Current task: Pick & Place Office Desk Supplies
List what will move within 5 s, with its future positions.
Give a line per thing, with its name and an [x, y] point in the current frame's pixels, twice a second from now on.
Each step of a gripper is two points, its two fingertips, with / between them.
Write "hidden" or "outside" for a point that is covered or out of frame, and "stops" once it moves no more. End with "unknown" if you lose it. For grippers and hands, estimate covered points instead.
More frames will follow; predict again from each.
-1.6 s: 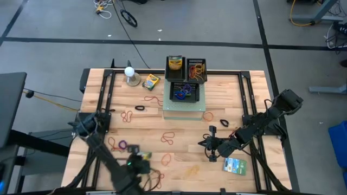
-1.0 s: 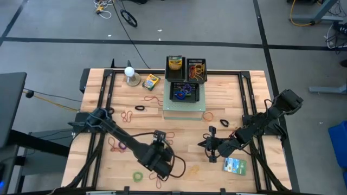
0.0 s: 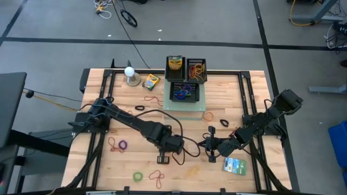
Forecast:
robot's left gripper: [169, 148]/[169, 148] [163, 149]/[163, 149] [162, 145]/[162, 145] [161, 148]/[161, 148] [163, 149]/[163, 149] [164, 145]/[164, 147] [165, 142]/[164, 146] [165, 139]/[163, 147] [164, 144]/[161, 153] [166, 143]/[164, 153] [166, 141]/[165, 150]

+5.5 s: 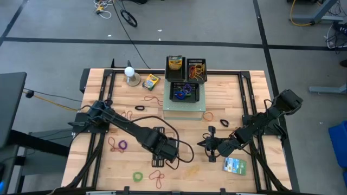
yellow crayon box: hidden hidden hidden hidden hidden hidden [164, 120] [166, 94] [167, 85] [168, 79] [164, 80]
robot's left gripper: [162, 143]/[162, 153] [164, 143]/[164, 153] [163, 139]/[162, 151] [161, 141]/[160, 152] [160, 145]/[159, 150] [158, 139]/[158, 143] [157, 115]/[157, 119] [160, 90]/[161, 93] [162, 82]/[162, 85] [166, 75]/[166, 79] [160, 76]/[160, 80]
robot's right gripper: [197, 144]/[197, 144] [197, 144]/[197, 144] [197, 144]/[197, 144] [197, 144]/[197, 144] [197, 144]/[197, 144] [197, 144]/[197, 144] [196, 142]/[196, 141] [195, 141]/[195, 140] [194, 141]/[194, 141] stops

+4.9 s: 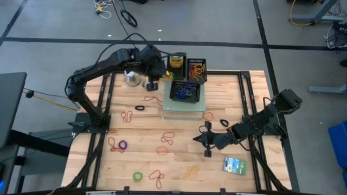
yellow crayon box: [165, 75] [158, 114] [160, 130] [156, 123] [153, 116] [153, 116] [153, 116] [153, 116] [153, 116] [144, 104] [160, 76]
robot's left gripper: [162, 74]/[162, 77] [152, 109]/[151, 113] [154, 130]/[154, 133] [151, 122]/[150, 125] [150, 112]/[149, 115] [151, 112]/[150, 115] [151, 114]/[150, 119] [153, 111]/[153, 121] [151, 115]/[151, 119] [140, 102]/[140, 105] [159, 70]/[159, 74]
robot's right gripper: [193, 139]/[193, 139] [192, 140]/[192, 140] [185, 152]/[185, 151] [178, 153]/[178, 153] [178, 150]/[178, 149] [176, 143]/[177, 142] [176, 146]/[176, 145] [175, 149]/[176, 148] [175, 150]/[176, 149] [174, 150]/[175, 150] [170, 148]/[170, 147]

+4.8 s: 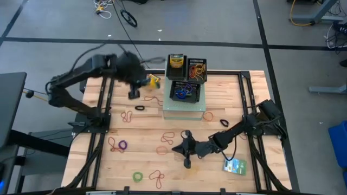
yellow crayon box: [152, 82] [170, 70] [178, 64] [180, 58] [179, 59] [177, 66] stops
yellow crayon box: [176, 61] [179, 58] [181, 57] [182, 53] [181, 52] [178, 54] stops
black basket with crayon boxes: [176, 67] [177, 64] [179, 63] [180, 59] [179, 59] [177, 63] stops
robot's left gripper: [146, 81]/[147, 85] [171, 69]/[171, 72] [174, 62]/[174, 66] [177, 60]/[177, 63] [172, 59]/[172, 62] [173, 65]/[173, 68] [171, 67]/[171, 69] [170, 64]/[170, 67] [171, 63]/[171, 68] [171, 58]/[171, 67] [166, 59]/[166, 60]
robot's right gripper: [172, 149]/[172, 149] [170, 147]/[170, 146] [170, 147]/[170, 147] [170, 147]/[170, 147] [170, 148]/[170, 147] [169, 148]/[169, 147] [169, 148]/[169, 147] [169, 148]/[169, 147] [169, 148]/[169, 147] [169, 148]/[169, 147] [172, 135]/[172, 135]

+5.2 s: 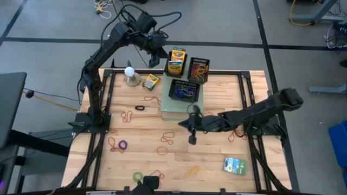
robot's left gripper: [168, 56]/[168, 58] [170, 53]/[170, 54] [162, 62]/[162, 63] [156, 65]/[156, 66] [161, 70]/[161, 71] [162, 73]/[163, 74] [157, 65]/[158, 66] [163, 66]/[164, 67] [164, 72]/[164, 73] [158, 58]/[158, 59] [163, 74]/[163, 75]
robot's right gripper: [178, 124]/[178, 124] [195, 80]/[195, 80] [195, 55]/[196, 55] [213, 67]/[213, 66] [203, 70]/[204, 70] [204, 67]/[204, 67] [206, 65]/[206, 64] [205, 63]/[206, 62] [205, 63]/[205, 63] [205, 60]/[205, 60] [206, 82]/[206, 82]

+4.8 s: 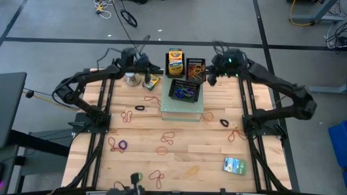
yellow rubber band: [192, 171] [192, 171] [192, 171] [192, 171] [192, 170] [192, 170] [193, 154] [196, 109] [199, 77] [197, 75] [195, 72]
robot's left gripper: [161, 69]/[161, 69] [163, 80]/[163, 81] [161, 83]/[161, 84] [164, 92]/[164, 93] [164, 104]/[164, 104] [159, 105]/[159, 105] [157, 95]/[157, 96] [157, 74]/[158, 75] [154, 57]/[154, 58] [161, 46]/[161, 46] [169, 42]/[170, 45]
robot's right gripper: [205, 68]/[206, 68] [212, 101]/[212, 101] [216, 129]/[218, 126] [210, 143]/[212, 139] [201, 164]/[200, 158] [194, 169]/[194, 165] [191, 156]/[191, 156] [196, 97]/[196, 97] [201, 54]/[201, 54] [194, 59]/[194, 59] [191, 62]/[192, 60]

